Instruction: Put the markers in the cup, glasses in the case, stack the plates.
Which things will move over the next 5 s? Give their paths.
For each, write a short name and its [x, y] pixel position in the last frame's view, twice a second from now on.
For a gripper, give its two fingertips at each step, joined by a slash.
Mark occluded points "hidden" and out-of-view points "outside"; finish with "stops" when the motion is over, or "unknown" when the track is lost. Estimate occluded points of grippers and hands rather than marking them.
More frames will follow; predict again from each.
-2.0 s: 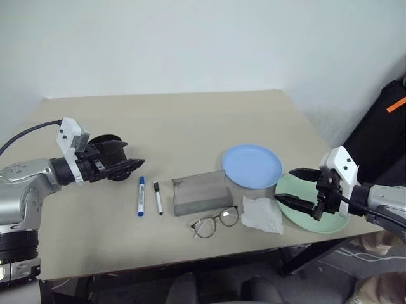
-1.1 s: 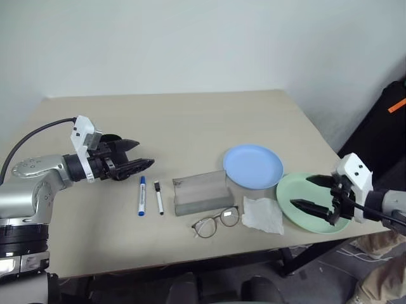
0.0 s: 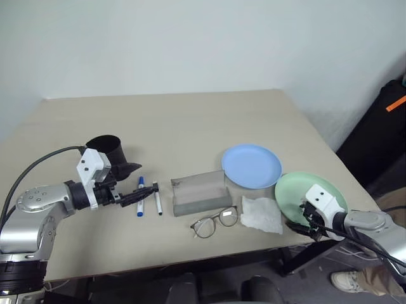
green plate: [312, 203] [315, 191] [318, 157] [273, 150] [250, 155] [247, 159] [249, 162] stops
left gripper: [157, 188]/[142, 166] [154, 187]/[138, 166] [156, 183]/[139, 162] [156, 181]/[139, 160] [154, 185]/[137, 164] [155, 185]/[137, 163] [155, 182]/[137, 161] [155, 181]/[138, 159] [159, 180]/[142, 159] [159, 181]/[143, 159] [160, 186]/[146, 163]
right gripper: [285, 223]/[300, 205] [295, 206]/[301, 200] [299, 176]/[304, 169] [260, 169]/[265, 162] [240, 175]/[246, 168] [237, 177]/[244, 165] [239, 178]/[248, 157] [251, 184]/[261, 158] [251, 211]/[259, 186] [250, 219]/[259, 196] [252, 213]/[257, 204]

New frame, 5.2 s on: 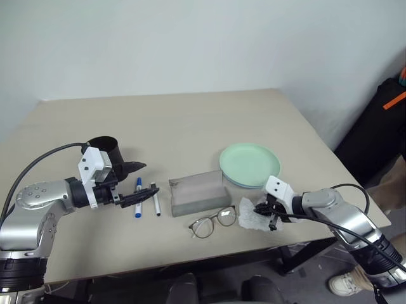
white tissue: [259, 214] [258, 186] [256, 159] [247, 157] [244, 160] stops
eyeglasses: [214, 222] [214, 222] [214, 222] [214, 222] [214, 222] [214, 222] [215, 222] [215, 222] [216, 222] [220, 218] [217, 190]
left gripper: [160, 189]/[147, 165] [160, 187]/[147, 163] [160, 184]/[147, 160] [161, 184]/[148, 160] [179, 196]/[170, 171] [200, 212]/[193, 187] [217, 225]/[211, 202] [220, 223]/[216, 208] [222, 222]/[220, 215] [225, 217]/[223, 214] [221, 190]/[219, 187]
right gripper: [253, 210]/[256, 206] [255, 181]/[257, 178] [256, 154]/[259, 150] [249, 149]/[254, 145] [259, 164]/[269, 148] [265, 175]/[276, 151] [263, 176]/[275, 153] [263, 176]/[275, 154] [263, 176]/[276, 154] [262, 176]/[275, 154] [260, 174]/[273, 152]

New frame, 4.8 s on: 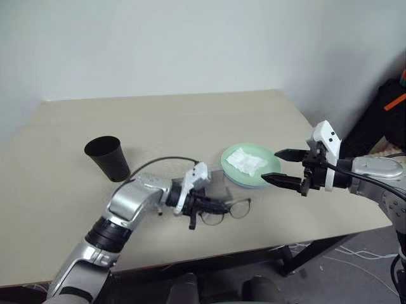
eyeglasses: [225, 211] [208, 181] [200, 188] [200, 197] [199, 201] [199, 201] [199, 201] hidden hidden hidden hidden
grey glasses case: [201, 194] [201, 194] [201, 194] [202, 195] [202, 198] [202, 198] [202, 198] [202, 206] stops
left gripper: [229, 210]/[227, 206] [211, 181]/[210, 178] [204, 188]/[203, 186] [204, 202]/[203, 197] [204, 207]/[202, 197] [205, 161]/[204, 160] [202, 175]/[201, 173] [195, 200]/[193, 198] [190, 172]/[188, 170] [183, 167]/[175, 164] [179, 173]/[152, 168]
right gripper: [261, 176]/[274, 154] [259, 173]/[272, 151] [258, 173]/[271, 151] [258, 173]/[270, 151] [258, 173]/[271, 151] [259, 173]/[271, 151] [258, 174]/[270, 151] [255, 172]/[268, 149] [253, 172]/[266, 149] [257, 168]/[269, 144] [262, 162]/[273, 138]

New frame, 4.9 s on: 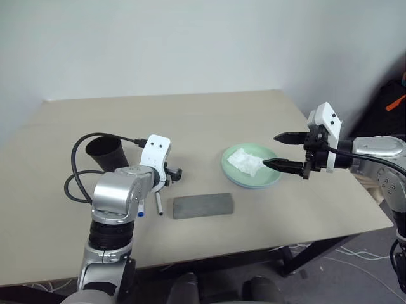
black-capped marker: [158, 199] [158, 199] [158, 199] [158, 199] hidden hidden [155, 155] [150, 98] [117, 77] [101, 93] [107, 113]
left gripper: [181, 172]/[154, 167] [173, 175]/[143, 172] [174, 178]/[145, 177] [172, 182]/[144, 182] [169, 183]/[146, 182] [163, 178]/[152, 178] [161, 143]/[157, 141] [160, 89]/[157, 87] [123, 64]/[118, 63] [105, 79]/[99, 78] [111, 99]/[105, 98]
right gripper: [262, 162]/[273, 138] [261, 162]/[272, 139] [260, 162]/[271, 139] [259, 162]/[270, 139] [258, 162]/[270, 139] [258, 162]/[270, 139] [257, 161]/[269, 139] [254, 158]/[266, 135] stops

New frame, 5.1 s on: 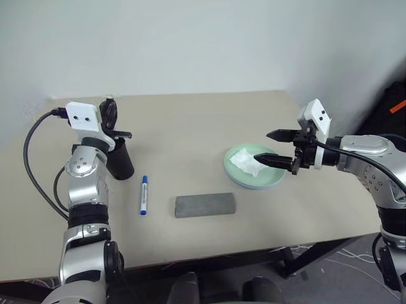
black-capped marker: [108, 117] [109, 130] hidden hidden hidden hidden hidden hidden hidden hidden hidden
blue-capped marker: [143, 196] [143, 196] [143, 196] [143, 196] [143, 196] [143, 196] [143, 196] [146, 195] [164, 150] [112, 95] [107, 120]
left gripper: [113, 102]/[107, 101] [114, 115]/[108, 115] [125, 107]/[103, 102] [147, 106]/[118, 95] [169, 160]/[146, 147] [164, 180]/[136, 173] [162, 186]/[133, 182] [149, 189]/[144, 189] [171, 143]/[165, 140] [114, 83]/[107, 82] [108, 109]/[103, 109]
right gripper: [253, 157]/[266, 135] [254, 155]/[267, 134] [253, 156]/[266, 134] [252, 155]/[265, 133] [249, 151]/[263, 129] stops

